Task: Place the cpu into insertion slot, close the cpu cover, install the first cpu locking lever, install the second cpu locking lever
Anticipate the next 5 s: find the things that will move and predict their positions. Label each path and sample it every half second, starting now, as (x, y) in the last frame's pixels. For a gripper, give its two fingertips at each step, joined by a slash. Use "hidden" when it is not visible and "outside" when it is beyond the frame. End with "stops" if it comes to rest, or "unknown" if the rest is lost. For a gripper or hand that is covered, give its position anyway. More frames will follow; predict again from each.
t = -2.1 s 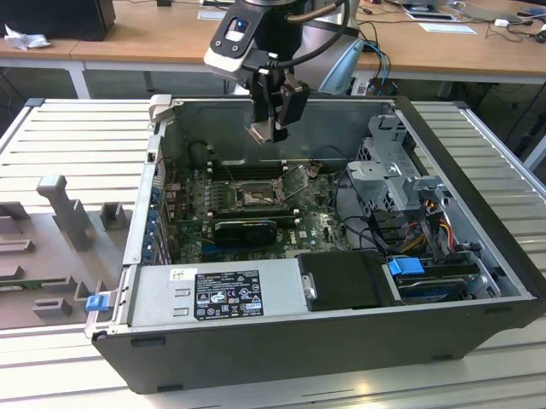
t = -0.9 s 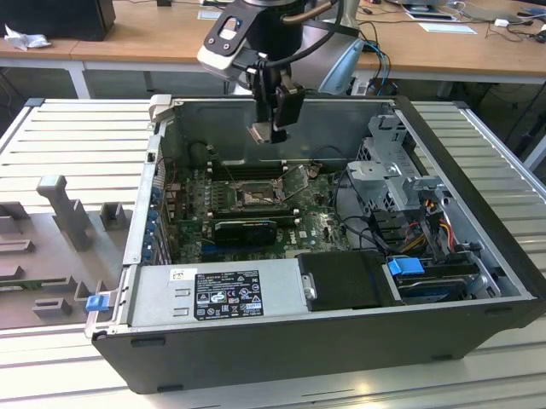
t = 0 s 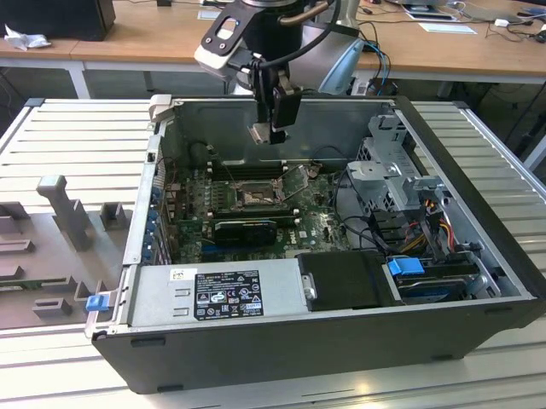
silver CPU chip: (266, 133) (266, 133) (266, 134) (266, 135) (266, 136) (266, 136) (266, 137) (266, 138) (266, 140) (266, 145) (266, 150)
gripper: (275, 143)/(266, 125) (275, 144)/(265, 126) (275, 145)/(266, 127) (275, 145)/(266, 128) (275, 146)/(266, 128) (275, 147)/(266, 129) (274, 147)/(266, 130) (274, 148)/(266, 130) (274, 149)/(266, 131) (272, 154)/(266, 136) (271, 161)/(267, 143)

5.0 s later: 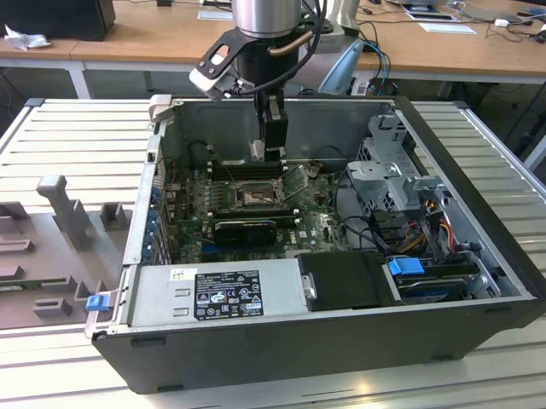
silver CPU chip: (266, 150) (265, 154) (265, 157) (264, 161) (263, 166) (262, 171) (260, 173) (259, 179) (258, 184) (258, 188) (258, 190)
gripper: (271, 161)/(267, 143) (270, 166)/(266, 148) (269, 167)/(265, 150) (268, 170)/(264, 153) (267, 176)/(264, 158) (266, 180)/(263, 162) (264, 184)/(261, 166) (263, 188)/(260, 171) (261, 194)/(258, 177) (260, 198)/(258, 181) (260, 201)/(258, 184)

